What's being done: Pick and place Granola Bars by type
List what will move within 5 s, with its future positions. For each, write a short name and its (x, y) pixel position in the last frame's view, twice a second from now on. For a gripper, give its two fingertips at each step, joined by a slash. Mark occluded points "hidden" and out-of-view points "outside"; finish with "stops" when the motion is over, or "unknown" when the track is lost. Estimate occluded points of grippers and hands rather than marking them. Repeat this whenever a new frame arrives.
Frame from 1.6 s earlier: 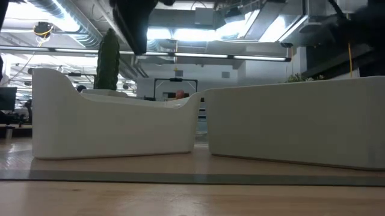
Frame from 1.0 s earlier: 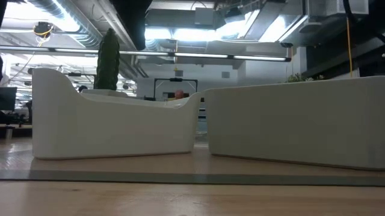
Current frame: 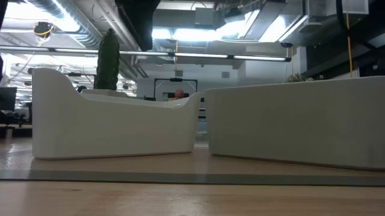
brown wrapped granola bar: hidden hidden hidden (276, 5) (237, 19) hidden hidden hidden hidden hidden hidden
robot's left gripper: (145, 51)/(148, 49) (145, 50)/(149, 49) outside outside outside outside outside outside outside outside outside
robot's right gripper: outside (359, 30)/(359, 30) outside outside (218, 6)/(218, 7) (201, 73)/(201, 73) (194, 77)/(198, 82) (250, 51)/(250, 60) outside outside outside

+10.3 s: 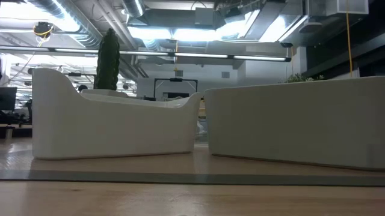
teal and red granola bar: hidden (145, 17) (168, 66) hidden hidden hidden hidden hidden hidden hidden hidden
robot's left gripper: outside (176, 6)/(177, 4) (163, 29)/(166, 23) (163, 24)/(174, 11) outside outside outside stops
robot's right gripper: outside (287, 4)/(285, 10) (281, 2)/(280, 8) (275, 15)/(272, 19) (246, 46)/(247, 49) (221, 88)/(227, 89) (217, 111)/(226, 112) (220, 127)/(230, 127) (216, 128)/(225, 132) (217, 129)/(221, 130) (215, 128)/(222, 131)

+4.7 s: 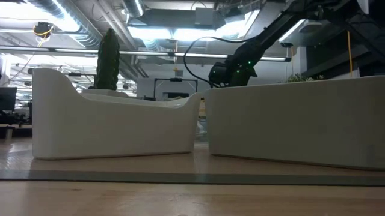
robot's right gripper: (216, 128)/(220, 130) (214, 129)/(222, 133) (217, 137)/(223, 138) (218, 122)/(219, 122) (226, 71)/(226, 71) outside outside outside outside outside outside

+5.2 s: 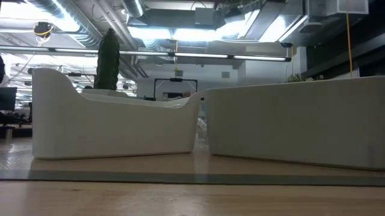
green and red granola bar: hidden hidden hidden (85, 37) (114, 74) hidden hidden hidden hidden hidden hidden
robot's left gripper: outside outside outside (136, 32)/(137, 30) (123, 39)/(126, 29) (121, 39)/(128, 16) outside outside (149, 50)/(156, 48) (170, 100)/(177, 98) (168, 119)/(177, 119)
robot's right gripper: outside outside outside/(283, 3) (280, 1)/(276, 10) (279, 2)/(275, 12) (279, 3)/(275, 12) (268, 15)/(265, 24) (251, 46)/(250, 52) (248, 51)/(249, 55) stops

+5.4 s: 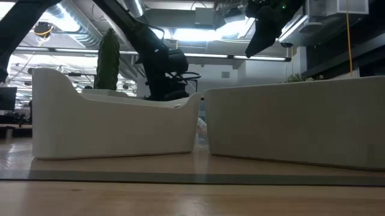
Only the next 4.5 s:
robot's left gripper: (166, 125)/(175, 125) (165, 126)/(174, 126) (162, 138)/(171, 138) (170, 124)/(170, 124) (178, 37)/(178, 37) outside outside outside outside outside
robot's right gripper: (246, 54)/(247, 57) (246, 54)/(247, 57) (248, 55)/(249, 58) (250, 56)/(250, 59) (241, 48)/(243, 53) outside outside outside outside outside

